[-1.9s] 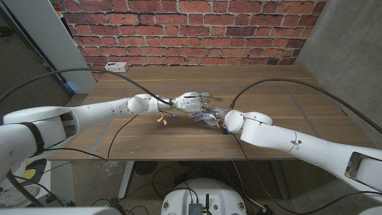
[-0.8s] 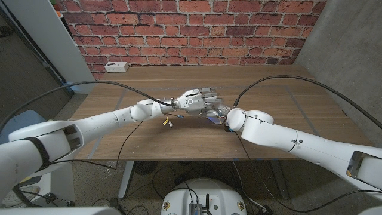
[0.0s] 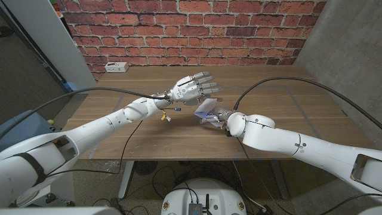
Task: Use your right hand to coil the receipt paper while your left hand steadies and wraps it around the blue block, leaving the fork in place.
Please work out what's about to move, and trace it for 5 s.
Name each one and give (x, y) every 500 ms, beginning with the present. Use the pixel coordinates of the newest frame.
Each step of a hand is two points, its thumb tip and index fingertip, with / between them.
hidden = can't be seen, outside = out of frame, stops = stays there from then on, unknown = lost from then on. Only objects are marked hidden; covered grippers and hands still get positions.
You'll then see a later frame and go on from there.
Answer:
left robot hand: (211, 96)/(220, 90) (207, 90)/(216, 83) (206, 89)/(217, 82) (205, 89)/(216, 82) (204, 88)/(214, 81) (203, 89)/(212, 79) stops
right robot hand: (201, 122)/(206, 114) (207, 115)/(210, 108) (213, 110)/(220, 102) (227, 107)/(232, 99) (226, 106)/(229, 95) (220, 107)/(221, 94) (215, 107)/(212, 93) (216, 109)/(213, 95) (220, 112)/(217, 97) (223, 113)/(219, 98) (223, 114)/(220, 99)

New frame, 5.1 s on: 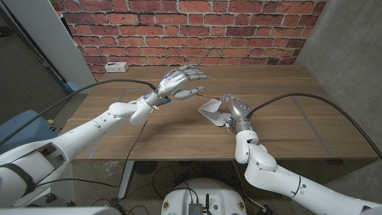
left robot hand: (204, 88)/(210, 78) (204, 89)/(210, 79) (204, 89)/(210, 80) (204, 90)/(210, 80) (203, 92)/(209, 83) (200, 95)/(207, 88) (199, 98)/(208, 93) (201, 100)/(209, 98) (207, 102)/(215, 102) (209, 105)/(217, 104) (211, 108)/(218, 106)
right robot hand: (223, 114)/(220, 99) (214, 105)/(217, 96) (213, 105)/(217, 98) (214, 108)/(218, 101) (216, 111)/(220, 105) (218, 117)/(221, 110) (219, 119)/(222, 113) (220, 121)/(223, 115) stops

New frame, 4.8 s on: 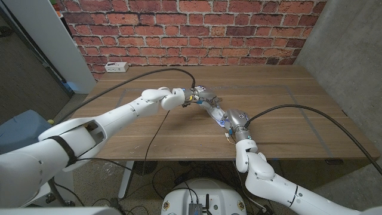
left robot hand: (209, 107)/(218, 105) (213, 110)/(219, 106) (215, 111)/(220, 107) (214, 112)/(220, 107) (213, 112)/(220, 107) (213, 113)/(219, 109) (213, 111)/(221, 104) (213, 109)/(224, 98) (212, 98)/(218, 86) (207, 89)/(209, 77) (199, 83)/(198, 72)
right robot hand: (221, 121)/(224, 116) (224, 122)/(226, 115) (225, 123)/(227, 113) (225, 124)/(227, 111) (224, 121)/(236, 110) (230, 112)/(244, 105) (234, 106)/(248, 100) (238, 101)/(251, 95) (240, 97)/(251, 92) (242, 93)/(251, 88) (242, 90)/(249, 85)

